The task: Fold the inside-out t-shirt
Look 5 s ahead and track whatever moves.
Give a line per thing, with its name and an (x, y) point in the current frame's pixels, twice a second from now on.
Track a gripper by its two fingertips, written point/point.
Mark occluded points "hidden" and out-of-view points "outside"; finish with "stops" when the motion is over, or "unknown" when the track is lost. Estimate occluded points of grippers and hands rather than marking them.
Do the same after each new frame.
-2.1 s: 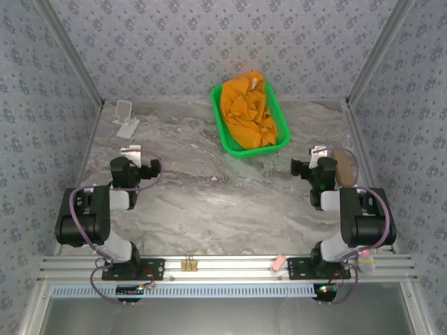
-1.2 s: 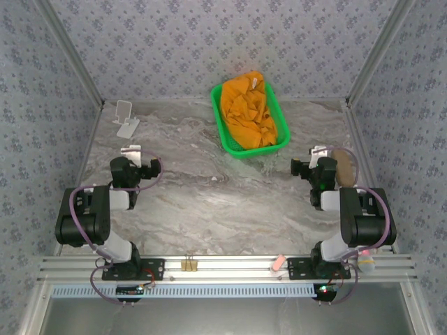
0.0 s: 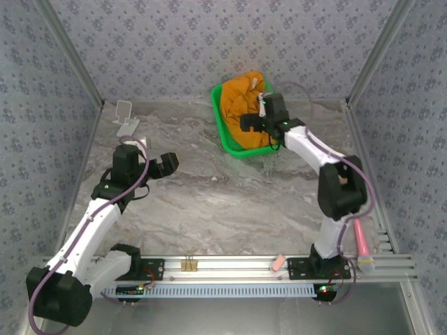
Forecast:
orange t-shirt: (247, 112) (247, 112) (237, 99) (193, 149) (169, 187) stops
green plastic basket: (250, 119) (250, 119) (250, 119) (250, 119) (251, 118) (251, 118) (252, 118) (273, 119) (310, 119) (324, 119) (328, 121)
robot's left gripper: (153, 163)/(174, 157) (154, 171)/(175, 166) (162, 168)/(182, 163) (153, 161)/(173, 153) (147, 180)/(168, 169) (150, 192)/(172, 182) (143, 184)/(166, 173) (141, 192)/(163, 180) (151, 191)/(173, 182) (153, 190)/(175, 181) (141, 195)/(162, 184)
robot's right gripper: (245, 121)/(268, 119) (243, 126)/(259, 126) (242, 93)/(242, 93) (179, 136)/(186, 131) (222, 133)/(234, 130) (236, 136)/(243, 134) (215, 136)/(228, 133) (238, 138)/(242, 137) (284, 138)/(287, 137) (297, 139)/(305, 138) (246, 142)/(260, 138)

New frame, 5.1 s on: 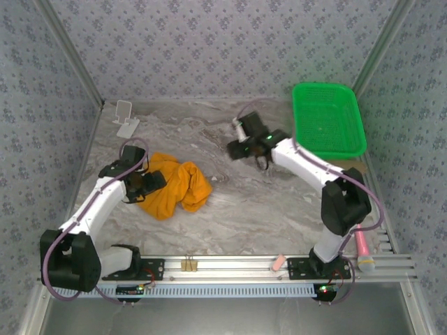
orange t-shirt: (170, 186) (170, 186) (200, 148) (217, 140) (218, 151) (220, 150) (222, 148) (218, 153) (215, 155) (213, 158) (210, 163)
robot's left gripper: (142, 194)/(161, 185) (157, 194)/(157, 194) (145, 109)/(145, 109) (148, 191)/(167, 183) (156, 153)/(177, 145) (184, 133)/(197, 131) (176, 116)/(176, 116) (159, 183)/(160, 183) (158, 171)/(159, 171) (139, 151)/(140, 151) (149, 170)/(149, 170)
robot's right gripper: (233, 150)/(247, 146) (208, 186)/(208, 186) (242, 93)/(242, 93) (263, 186)/(278, 181) (255, 140)/(271, 139) (259, 167)/(266, 168) (271, 151)/(271, 151) (249, 197)/(263, 196) (246, 195)/(252, 194) (275, 189)/(285, 190) (243, 192)/(256, 189)

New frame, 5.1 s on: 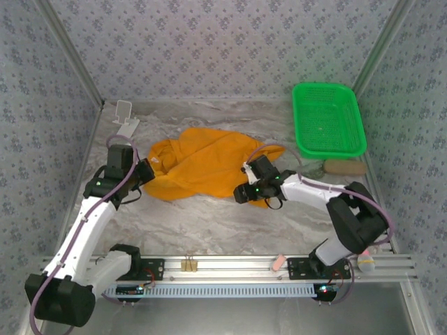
orange t-shirt: (210, 165) (212, 158) (212, 121) (215, 149) (207, 127) (200, 125) (220, 164) (224, 161) (224, 157) stops
robot's left gripper: (149, 170)/(149, 170) (148, 154)/(149, 154) (138, 94)/(139, 94) (145, 85)/(145, 85) (145, 28)/(145, 28) (97, 79)/(98, 79) (162, 71)/(162, 71) (175, 99)/(193, 101) (173, 166)/(190, 164) (191, 185)/(191, 185) (181, 183)/(192, 181)
robot's right gripper: (238, 196)/(251, 192) (248, 155)/(248, 155) (275, 109)/(275, 109) (277, 112)/(277, 112) (274, 63)/(274, 63) (273, 106)/(273, 106) (263, 117)/(264, 117) (263, 132)/(273, 135) (254, 186)/(267, 186) (261, 182)/(262, 182) (267, 176)/(279, 175)

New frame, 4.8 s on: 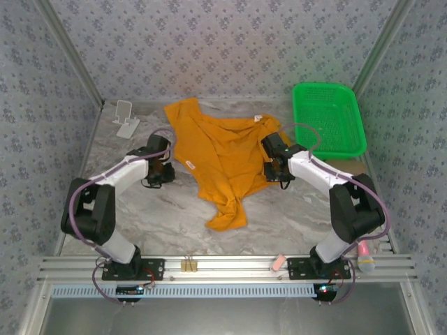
orange t-shirt: (223, 156) (218, 157) (213, 158) (205, 161) (205, 160) (203, 159) (203, 160) (201, 157) (200, 159) (200, 161) (200, 168)
robot's left gripper: (166, 180)/(169, 179) (196, 196)/(207, 194) (177, 189)/(177, 189) (142, 189)/(153, 184) (157, 203)/(163, 201) (137, 176)/(147, 170) (148, 225)/(165, 216) (147, 196)/(147, 196) (135, 186)/(135, 186) (131, 192)/(131, 192) (125, 205)/(131, 201)
robot's right gripper: (272, 177)/(279, 177) (252, 178)/(265, 177) (276, 189)/(277, 189) (279, 185)/(285, 185) (274, 178)/(281, 178) (277, 157)/(283, 158) (260, 190)/(266, 191) (268, 175)/(268, 175) (261, 190)/(261, 190) (259, 185)/(271, 185) (244, 208)/(248, 207)

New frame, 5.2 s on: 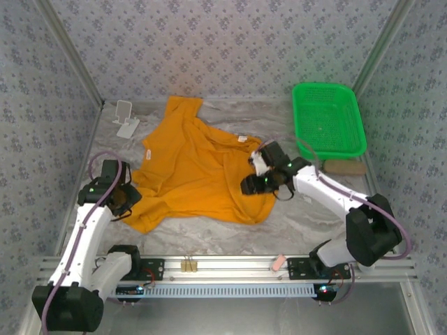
orange t-shirt: (200, 171) (200, 171) (207, 172) (208, 177) (205, 183) (204, 183) (206, 166) (205, 162) stops
robot's left gripper: (125, 205)/(134, 197) (146, 185)/(154, 179) (159, 165)/(162, 163) (172, 135)/(181, 132) (182, 149)/(192, 147) (154, 170)/(164, 165) (164, 138)/(174, 133) (166, 139)/(180, 134) (156, 197)/(169, 194) (183, 201)/(190, 201) (205, 185)/(212, 196)
robot's right gripper: (243, 191)/(253, 190) (243, 145)/(255, 143) (270, 157)/(270, 157) (233, 215)/(238, 213) (243, 185)/(255, 182) (228, 144)/(239, 142) (250, 139)/(260, 139) (228, 157)/(240, 152) (215, 216)/(218, 202) (219, 187)/(219, 187) (233, 178)/(234, 177)

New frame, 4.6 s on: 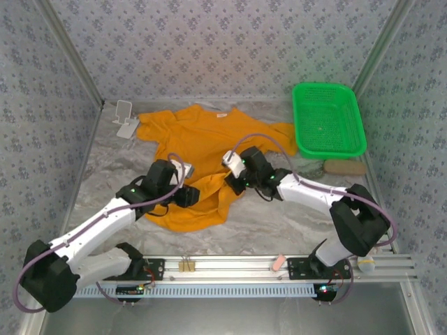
orange t-shirt: (204, 162) (204, 162) (204, 162) (203, 162) (204, 163) (205, 163) (208, 163) (223, 170) (220, 172) (217, 168) (213, 165)
robot's left gripper: (191, 192)/(198, 194) (207, 186)/(214, 198) (207, 184)/(207, 184) (205, 175)/(205, 175) (200, 167)/(200, 167) (203, 161)/(203, 161) (202, 146)/(202, 146) (183, 140)/(183, 140) (175, 151)/(182, 151) (219, 167)/(228, 172) (216, 167)/(216, 167)
robot's right gripper: (225, 179)/(226, 178) (234, 177)/(234, 176) (233, 175)/(233, 174) (237, 173)/(244, 167) (193, 209)/(200, 198) (188, 184)/(209, 176) (209, 184)/(212, 183) (231, 171)/(231, 171) (243, 174)/(243, 174) stops

